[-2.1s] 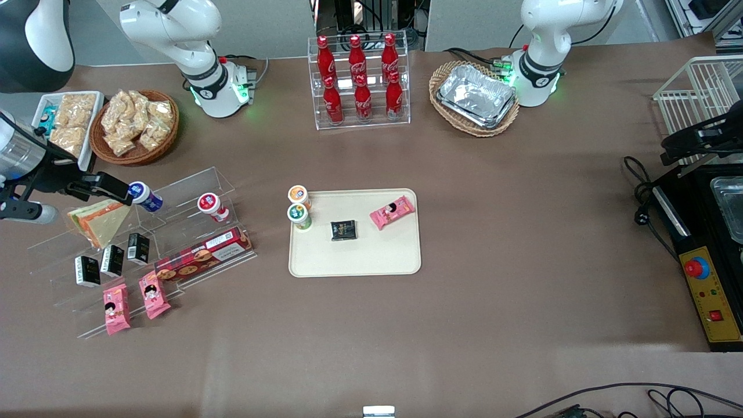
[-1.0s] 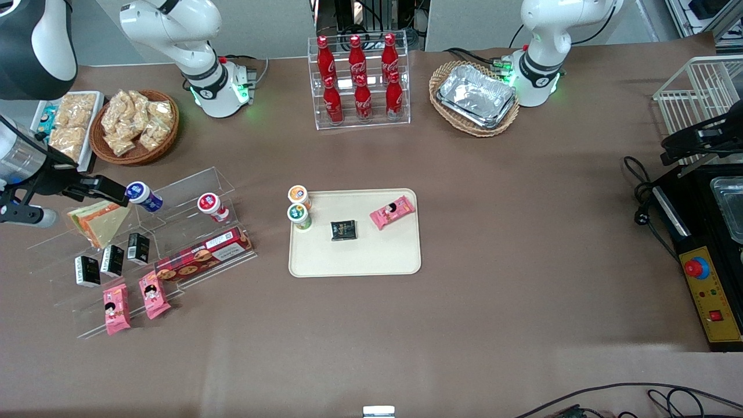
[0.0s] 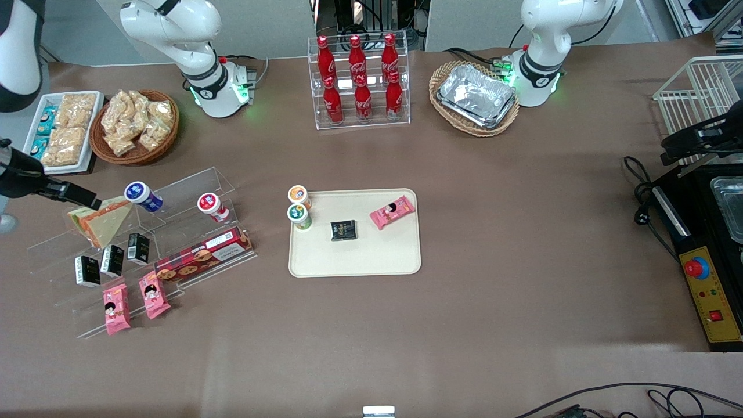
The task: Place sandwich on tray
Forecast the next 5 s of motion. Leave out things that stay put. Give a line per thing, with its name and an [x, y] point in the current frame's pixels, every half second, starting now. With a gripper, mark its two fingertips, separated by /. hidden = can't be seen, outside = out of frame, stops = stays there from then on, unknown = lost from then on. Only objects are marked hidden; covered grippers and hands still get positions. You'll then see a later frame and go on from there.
black robot gripper: [98, 207]/[100, 200] [74, 210]/[78, 204] [76, 211]/[79, 205] [75, 215]/[78, 208] [79, 219]/[82, 212] [89, 221]/[93, 214] [95, 222]/[99, 215] stops

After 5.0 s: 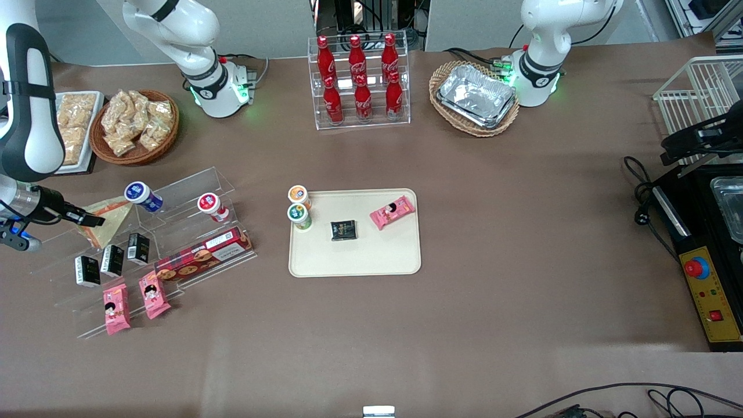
wrapped triangular sandwich: [102, 219] [100, 218] [79, 204] [92, 191] [132, 187] [179, 186] [237, 187] [293, 200] [335, 217] [348, 236] [352, 248]
black robot gripper: [101, 225]/[104, 218] [94, 222]/[98, 216] [70, 208]/[73, 201] [80, 195]/[84, 188] [118, 193]/[123, 186] [166, 193]/[170, 185] [223, 195]/[227, 186] [278, 210]/[282, 200] [320, 227]/[325, 218] [333, 245]/[336, 235] [338, 257]/[341, 247]

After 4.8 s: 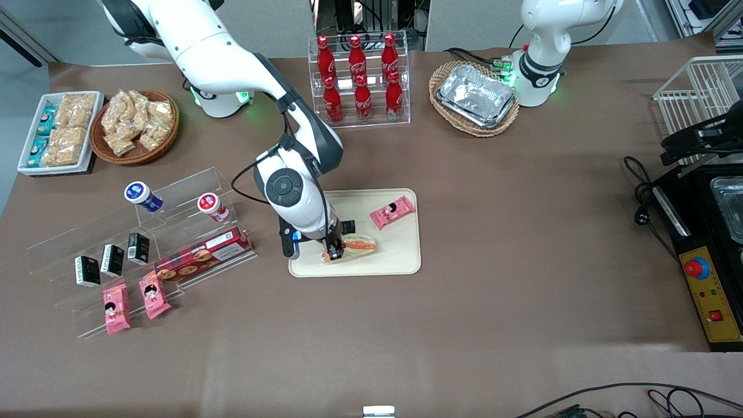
wrapped triangular sandwich: [352, 247] [353, 248] [352, 251] [350, 253] [347, 257] stops
black robot gripper: [337, 257]/[339, 246] [341, 259]/[343, 248] [341, 262]/[344, 250] [338, 264]/[341, 252] [334, 271]/[337, 257] [336, 281]/[341, 269] [313, 279]/[319, 269] [284, 273]/[293, 265] [249, 264]/[258, 256] [212, 254]/[219, 244] [158, 232]/[162, 223]

